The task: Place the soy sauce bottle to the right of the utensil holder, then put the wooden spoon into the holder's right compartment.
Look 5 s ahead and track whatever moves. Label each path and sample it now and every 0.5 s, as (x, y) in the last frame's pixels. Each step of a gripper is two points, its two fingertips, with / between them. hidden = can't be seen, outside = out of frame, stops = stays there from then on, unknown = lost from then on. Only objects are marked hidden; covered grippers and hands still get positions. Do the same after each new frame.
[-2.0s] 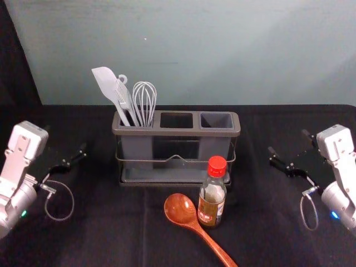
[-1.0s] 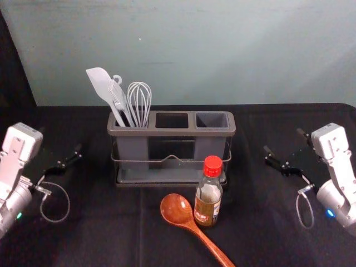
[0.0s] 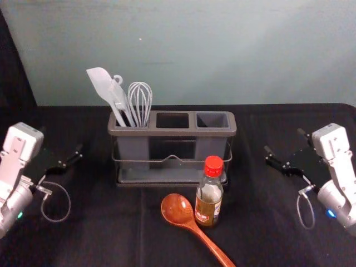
robot's right gripper: (270, 150)/(302, 132) (272, 146)/(304, 129) (278, 150)/(312, 131) (267, 177)/(296, 152) (241, 192)/(265, 163) (223, 196)/(245, 167) (206, 189)/(229, 161) (200, 180)/(223, 152) (194, 177)/(217, 149) (194, 176)/(215, 150) (198, 170)/(211, 155)

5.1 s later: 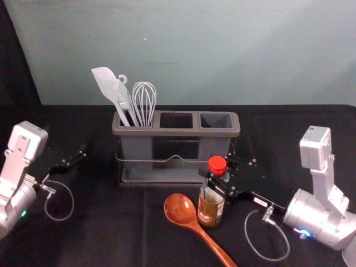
soy sauce bottle with red cap: (212, 194) (214, 195) (239, 182) (264, 170) (282, 159) (272, 153) (263, 147) (256, 147) (254, 148) stops
robot's right gripper: (200, 168)/(210, 156) (201, 168)/(211, 157) (245, 163)/(256, 151) (283, 146)/(295, 137) (278, 128)/(289, 119) (263, 122)/(273, 114) (256, 118)/(266, 110) (248, 119)/(258, 111) (248, 121)/(258, 114) (248, 122)/(258, 115) (245, 124)/(260, 113)

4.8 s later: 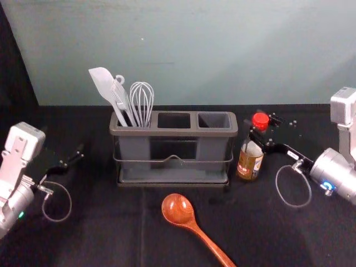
robot's right gripper: (248, 122)/(258, 114) (242, 126)/(264, 110) (244, 125)/(270, 106) (258, 108)/(288, 84) (234, 137)/(261, 101) (191, 210)/(211, 177) (191, 239)/(210, 206) (187, 238)/(204, 206) (177, 231)/(195, 201) (170, 226)/(189, 197) (168, 227)/(187, 198)

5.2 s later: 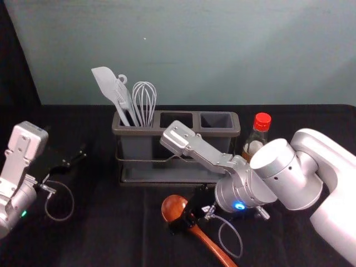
wooden spoon: (195, 228) (195, 228) (195, 228) (195, 228) (194, 224) (191, 217) (189, 209) (196, 161) (204, 114) (206, 71) (203, 50)
robot's right gripper: (166, 227)/(185, 199) (167, 229)/(185, 200) (167, 231)/(185, 202) (166, 231)/(184, 201) (167, 229)/(183, 202) (168, 228)/(182, 203) (161, 207)/(175, 178) (159, 179)/(176, 144) (178, 114)/(200, 80) (185, 51)/(209, 22) (179, 37)/(202, 12)

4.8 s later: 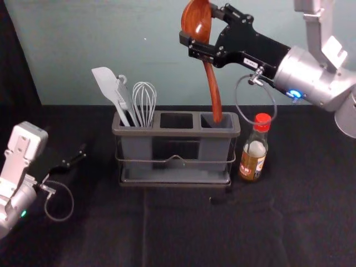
wooden spoon: (204, 47) (202, 54) (204, 63) (215, 73) (219, 87) (219, 101) (214, 113) (214, 119) (219, 118) stops
robot's right gripper: (181, 35)/(205, 8) (179, 43)/(201, 19) (180, 51)/(201, 28) (196, 61)/(217, 38) (208, 74)/(229, 49) (209, 94)/(229, 70) (204, 107)/(224, 84) (204, 109)/(225, 85) (203, 110)/(227, 83) (212, 101)/(239, 72) (232, 109)/(267, 80)

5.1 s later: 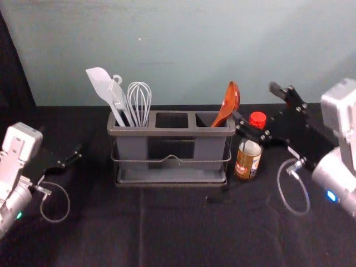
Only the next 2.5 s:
robot's right gripper: (239, 114)/(275, 87) (259, 146)/(299, 131) (259, 162)/(298, 151) (255, 164)/(293, 152) stops

